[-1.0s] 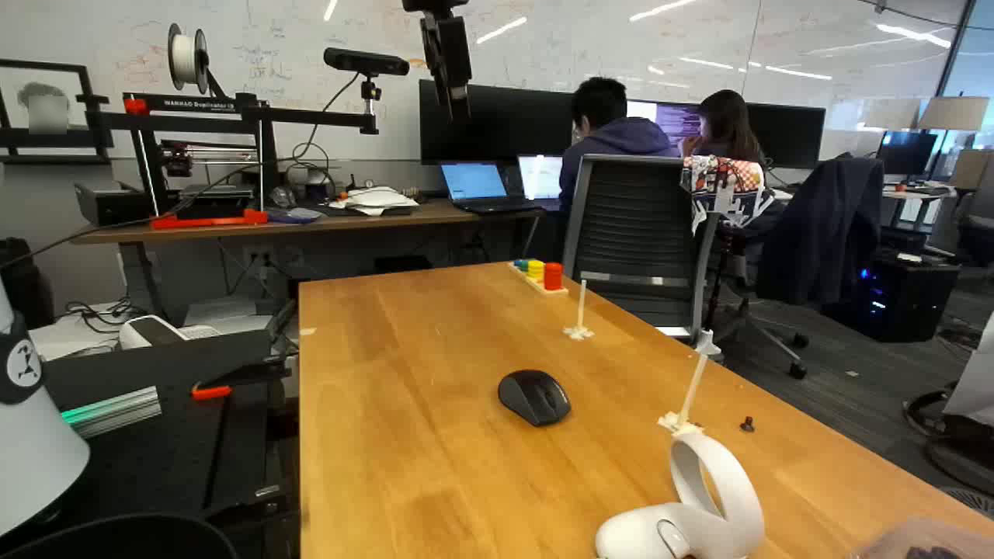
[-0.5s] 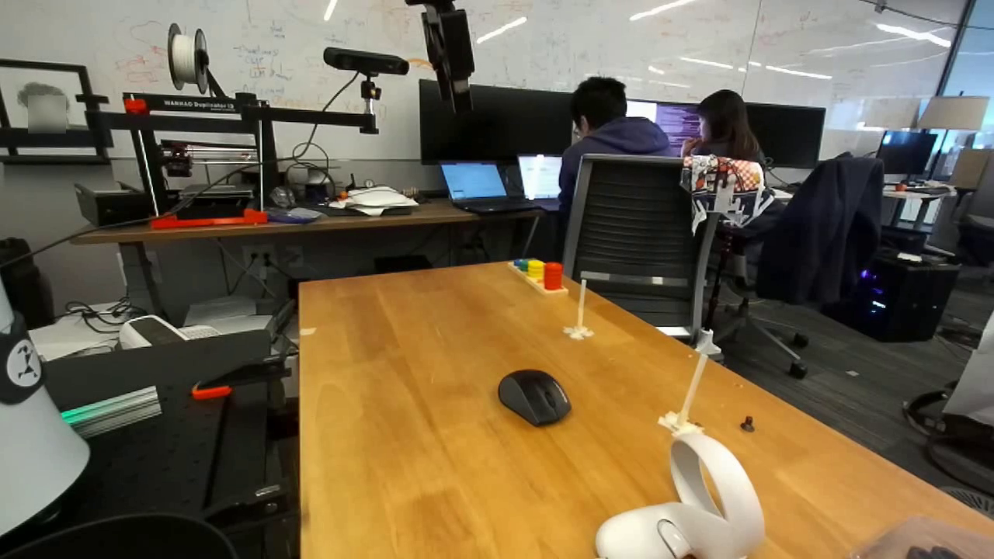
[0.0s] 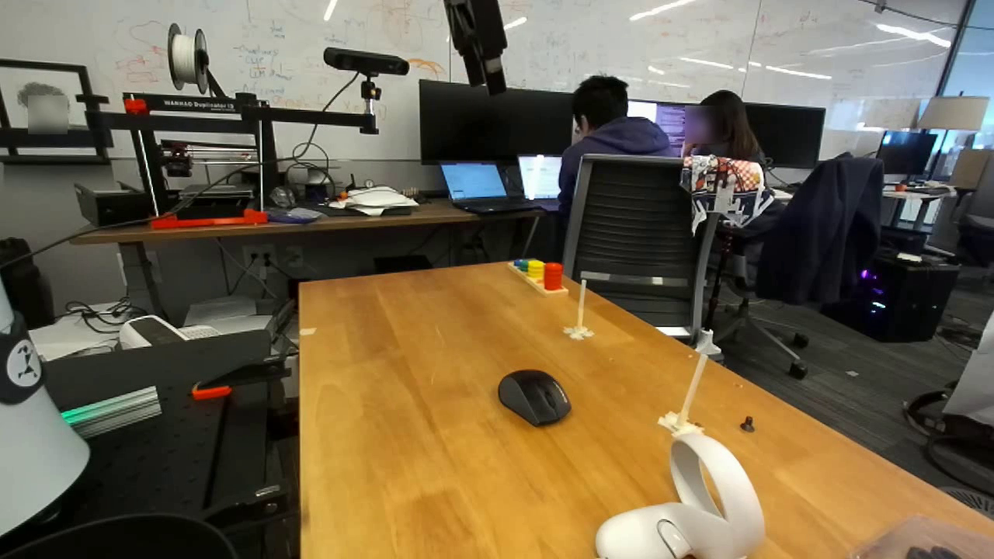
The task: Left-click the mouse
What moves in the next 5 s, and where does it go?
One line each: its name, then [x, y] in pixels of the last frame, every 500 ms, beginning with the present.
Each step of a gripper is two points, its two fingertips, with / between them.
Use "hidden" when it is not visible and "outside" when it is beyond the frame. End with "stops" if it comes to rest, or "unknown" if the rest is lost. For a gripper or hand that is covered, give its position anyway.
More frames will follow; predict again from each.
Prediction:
gripper: [498, 95]/[479, 87] [561, 91]/[542, 88] [577, 142]/[573, 140] [582, 189]/[582, 188] [584, 235]/[584, 235] [585, 278]/[585, 277] [577, 326]/[577, 325] [572, 353]/[572, 353] [573, 372]/[573, 371] [578, 376]/[578, 376] [572, 381]/[572, 381]

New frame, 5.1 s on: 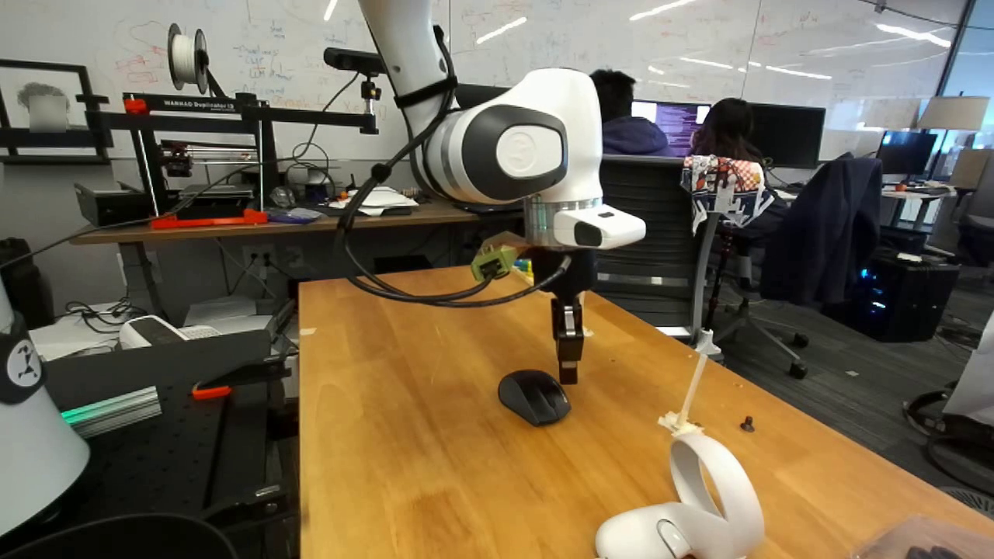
gripper: [569, 384]/[569, 383] [559, 405]/[559, 404] [557, 415]/[557, 415] [597, 324]/[597, 324] [568, 206]/[567, 205] [501, 133]/[500, 132] [452, 95]/[451, 94] [535, 64]/[533, 65] [582, 71]/[580, 72] [570, 83]/[553, 79] [574, 76]/[549, 70]

